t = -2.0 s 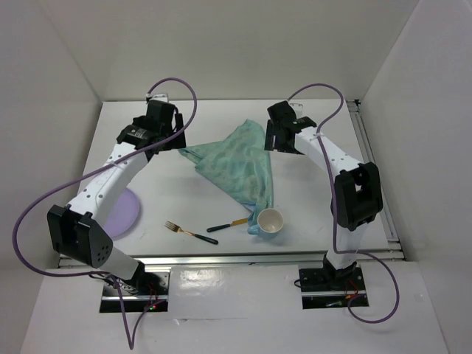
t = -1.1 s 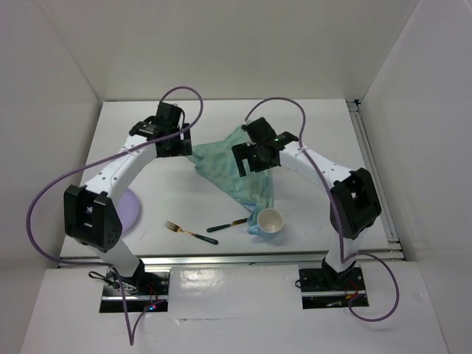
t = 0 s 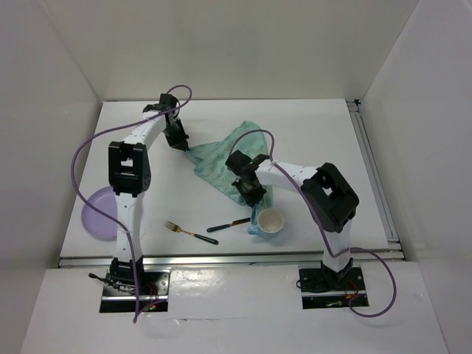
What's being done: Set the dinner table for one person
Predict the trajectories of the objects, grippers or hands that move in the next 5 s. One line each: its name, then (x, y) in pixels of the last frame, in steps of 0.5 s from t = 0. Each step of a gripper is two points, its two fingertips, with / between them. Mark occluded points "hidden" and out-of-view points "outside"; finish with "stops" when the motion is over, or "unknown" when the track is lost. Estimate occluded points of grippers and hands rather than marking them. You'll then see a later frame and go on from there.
green patterned cloth placemat: (237, 164) (215, 154) (239, 134) (240, 151) (240, 152) (240, 152) (240, 152) (240, 152) (238, 152) (235, 132) (236, 131)
robot's left gripper: (187, 149)/(187, 149) (167, 139)/(167, 139) (161, 137)/(161, 137) (160, 159)/(171, 153) (154, 181)/(160, 176) (161, 173)/(169, 167) (163, 166)/(169, 162) (165, 164)/(165, 164) (164, 167)/(164, 167) (161, 134)/(161, 134) (128, 92)/(128, 92)
robot's right gripper: (253, 205)/(253, 205) (242, 171)/(242, 171) (294, 124)/(294, 124) (284, 147)/(303, 155) (301, 175)/(309, 181) (296, 171)/(305, 178) (294, 175)/(303, 182) (289, 182)/(300, 194) (291, 181)/(291, 182) (302, 126)/(302, 126) (328, 78)/(328, 78)

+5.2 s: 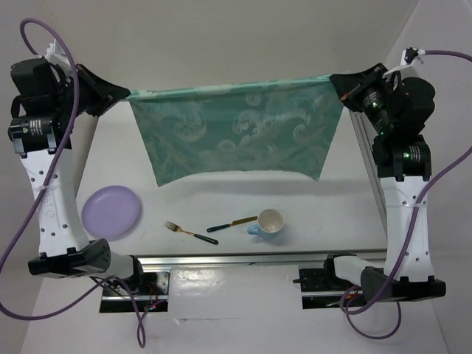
green patterned cloth placemat: (236, 131) (239, 127) (232, 98) (233, 126) (234, 145) (234, 150) (233, 162) (232, 170) (232, 170) (232, 167) (232, 166)
robot's left gripper: (126, 90)/(126, 90) (143, 91)/(143, 91) (146, 75)/(146, 75) (150, 164)/(162, 149) (172, 152)/(172, 152) (182, 164)/(182, 164) (179, 184)/(179, 184) (173, 191)/(173, 191) (173, 185)/(173, 185) (174, 179)/(174, 179) (163, 162)/(166, 160)
robot's right gripper: (336, 75)/(336, 75) (320, 71)/(320, 71) (310, 60)/(310, 60) (295, 150)/(309, 163) (294, 151)/(294, 151) (285, 164)/(285, 164) (287, 182)/(287, 182) (289, 187)/(289, 187) (291, 192)/(291, 192) (292, 192)/(292, 193) (285, 168)/(302, 174)

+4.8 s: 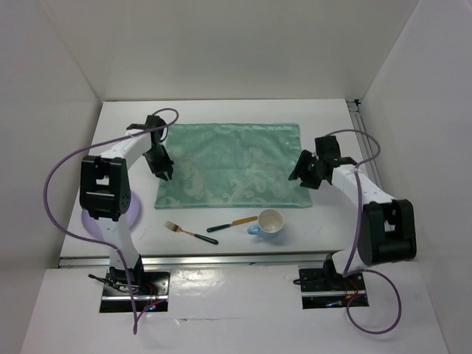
light blue mug: (268, 223) (268, 223) (268, 223) (274, 197) (282, 142) (286, 130) stops
purple plate: (111, 212) (111, 212) (111, 212) (111, 212) (111, 212) (111, 212) (111, 212) (111, 212) (111, 212) (109, 213) (163, 163)
robot's left gripper: (167, 179)/(170, 178) (160, 151)/(164, 149) (156, 152)/(165, 147) (156, 152)/(165, 148) (162, 156)/(170, 153) (163, 160)/(172, 156) (160, 165)/(170, 160) (140, 196)/(152, 189) (130, 201)/(146, 192) (132, 199)/(132, 199) (186, 151)/(186, 151)
robot's right gripper: (289, 178)/(301, 184) (273, 191)/(294, 196) (271, 221)/(288, 225) (285, 213)/(287, 214) (298, 133)/(301, 134) (297, 131)/(299, 132) (285, 121)/(305, 129) (297, 90)/(321, 99) (297, 108)/(321, 116) (300, 112)/(324, 119) (312, 123)/(337, 132)

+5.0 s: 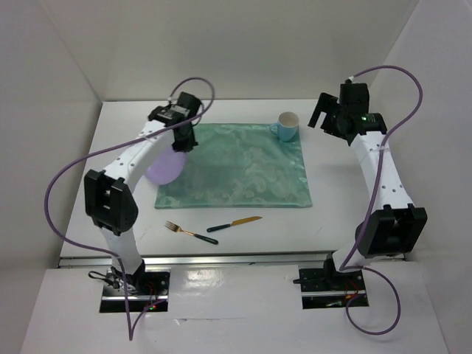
purple plate: (164, 162) (212, 166) (220, 160) (226, 161) stops
gold fork with dark handle: (191, 233) (191, 233) (191, 233) (191, 233) (191, 233) (191, 233) (192, 234) (192, 233) (195, 197) (196, 161) (193, 163)
robot's left gripper: (186, 151)/(186, 151) (238, 163)/(238, 163) (245, 161)/(245, 161) (239, 161)/(256, 163) (203, 226)/(220, 222) (195, 247)/(210, 239) (202, 245)/(214, 237) (204, 245)/(206, 243) (195, 203)/(199, 202) (186, 173)/(189, 173) (190, 180)/(193, 180)
robot's right gripper: (312, 123)/(337, 132) (335, 128)/(361, 139) (331, 139)/(356, 150) (328, 145)/(353, 155) (304, 158)/(327, 166) (290, 160)/(314, 166) (293, 160)/(317, 166) (295, 161)/(319, 167) (292, 163)/(317, 169) (291, 168)/(316, 174) (292, 168)/(316, 175)

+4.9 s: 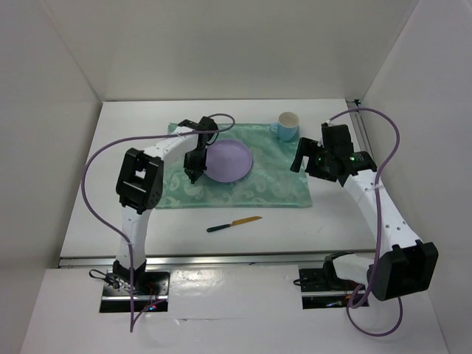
gold knife with dark handle: (235, 223) (235, 223) (235, 223) (235, 223) (235, 223) (236, 226) (244, 228) (267, 187) (278, 172) (283, 172) (285, 171)
robot's left gripper: (192, 178)/(194, 178) (187, 180)/(193, 180) (183, 154)/(191, 153) (160, 156)/(170, 154) (165, 166)/(174, 164) (161, 167)/(170, 165) (165, 167)/(173, 165) (166, 167)/(173, 166) stops
robot's right gripper: (292, 168)/(316, 174) (293, 169)/(318, 176) (235, 200)/(261, 204) (203, 219)/(226, 228) (214, 224)/(229, 234) (220, 230)/(223, 233) (232, 237)/(236, 241) (265, 189)/(269, 191) (277, 181)/(281, 181) (282, 183)/(286, 182) (273, 178)/(296, 176)

